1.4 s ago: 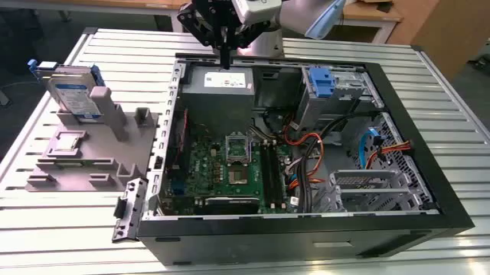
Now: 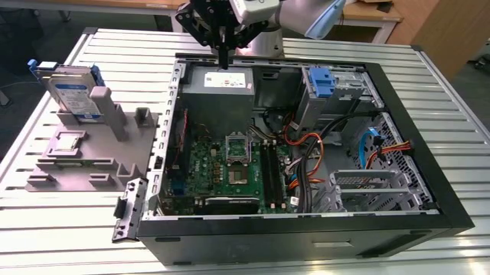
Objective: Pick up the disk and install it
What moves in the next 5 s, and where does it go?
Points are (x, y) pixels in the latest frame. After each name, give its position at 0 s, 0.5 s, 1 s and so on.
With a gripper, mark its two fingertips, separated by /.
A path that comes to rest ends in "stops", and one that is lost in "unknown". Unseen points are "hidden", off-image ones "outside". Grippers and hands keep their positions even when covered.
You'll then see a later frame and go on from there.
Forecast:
gripper: (224, 68)/(223, 68) (223, 68)/(223, 68) (222, 68)/(222, 68) (221, 68)/(221, 68) (221, 68)/(221, 68) (220, 68)/(220, 68) (219, 68)/(219, 68) (218, 68)/(218, 68) (216, 68)/(216, 68) (212, 68)/(211, 68) (211, 68)/(211, 68)

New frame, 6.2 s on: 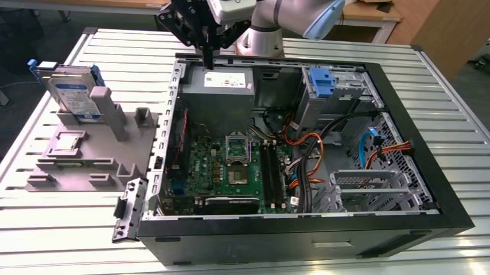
gripper: (209, 68)/(209, 68) (208, 68)/(208, 68) (207, 69)/(207, 69) (206, 69)/(206, 69) (206, 69)/(206, 69) (205, 69)/(205, 69) (204, 69)/(204, 69) (203, 70)/(203, 70) (201, 70)/(201, 70) (199, 70)/(199, 70) (197, 70)/(197, 70)

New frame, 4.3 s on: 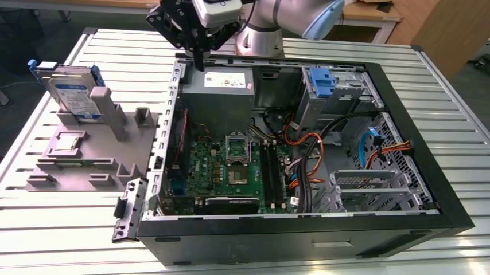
gripper: (200, 70)/(200, 70) (198, 70)/(198, 70) (197, 70)/(196, 70) (195, 71)/(195, 71) (193, 71)/(193, 71) (192, 71)/(191, 71) (190, 71)/(190, 71) (189, 71)/(189, 71) (188, 72)/(188, 72) stops

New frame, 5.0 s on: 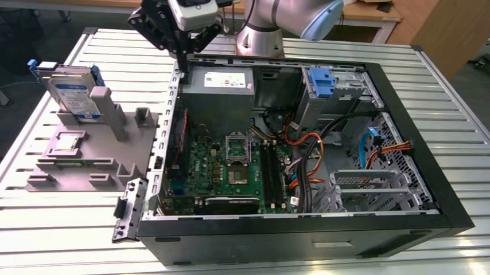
gripper: (185, 72)/(185, 72) (183, 72)/(183, 72) (182, 73)/(181, 73) (180, 73)/(180, 73) (178, 73)/(178, 73) (178, 73)/(178, 73) (178, 73)/(178, 73) (176, 72)/(176, 72) (173, 71)/(173, 71) (171, 72)/(171, 72) (169, 72)/(169, 72)

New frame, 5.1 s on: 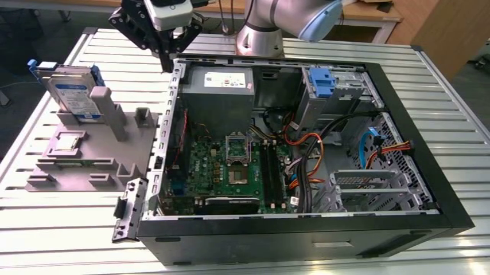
gripper: (169, 72)/(169, 72) (168, 72)/(168, 72) (166, 72)/(166, 72) (165, 72)/(165, 72) (164, 73)/(164, 73) (163, 74)/(163, 74) stops

